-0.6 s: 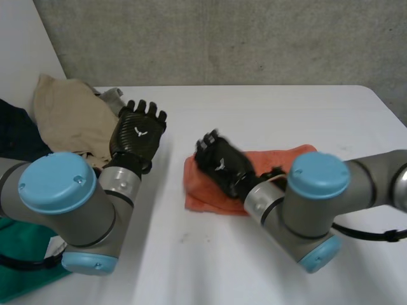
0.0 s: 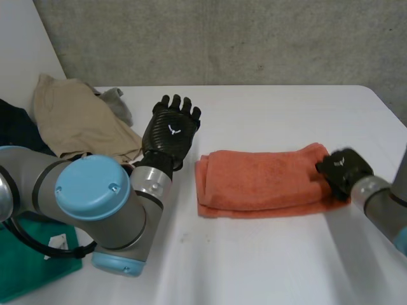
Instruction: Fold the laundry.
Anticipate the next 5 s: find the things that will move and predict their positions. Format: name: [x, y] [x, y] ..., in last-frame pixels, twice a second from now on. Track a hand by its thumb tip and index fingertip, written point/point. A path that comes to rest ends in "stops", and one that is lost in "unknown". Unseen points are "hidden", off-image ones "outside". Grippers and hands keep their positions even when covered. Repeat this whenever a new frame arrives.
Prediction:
orange towel: [268, 182] [255, 182] [241, 182] [233, 182] [231, 180] [242, 169] [294, 144] [371, 124] [383, 130] stops
dark navy shorts: [31, 166] [31, 166] [31, 166] [31, 166] [31, 166] [31, 166] [31, 166] [31, 166] [31, 166] [31, 166] [48, 167]
left robot hand: [182, 151]/[197, 108] [189, 173]/[203, 125] [197, 195]/[208, 143] [196, 205]/[211, 149] [192, 188]/[215, 128] [195, 189]/[222, 129] [194, 183]/[221, 123] [195, 180]/[221, 122] [176, 178]/[200, 122] [90, 155]/[110, 111] [41, 139]/[59, 103]
right robot hand: [331, 189]/[317, 166] [303, 192]/[290, 162] [275, 196]/[264, 158] [262, 203]/[250, 158] [269, 209]/[257, 159] [265, 193]/[260, 153] [310, 137]/[313, 116] [383, 119]/[389, 96] outside outside [309, 200]/[280, 145]

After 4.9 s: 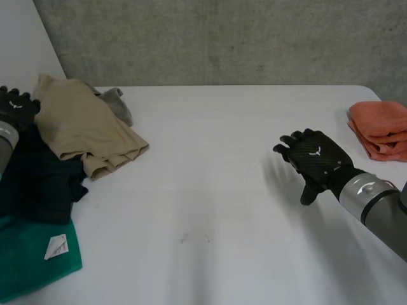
dark navy shorts: [31, 166] [118, 168] [205, 171] [219, 172] [219, 171] [224, 151] [245, 98] [224, 175] [224, 175] [218, 172] [219, 175]
left robot hand: [20, 137]/[38, 102] [123, 149]/[145, 110] [225, 161]/[253, 118] [204, 177]/[224, 125] [199, 230]/[212, 179] [210, 179]/[220, 136] [185, 79]/[200, 32] [161, 132]/[156, 79] [200, 160]/[214, 116] [155, 108]/[162, 62] [169, 155]/[184, 107]
right robot hand: [305, 203]/[274, 149] [325, 186]/[302, 130] [346, 169]/[329, 111] [350, 173]/[321, 121] [338, 183]/[300, 148] [324, 148]/[305, 125] [361, 41]/[352, 12] [282, 112]/[265, 59] [300, 164]/[279, 126] [284, 218]/[258, 172] [288, 217]/[264, 176]

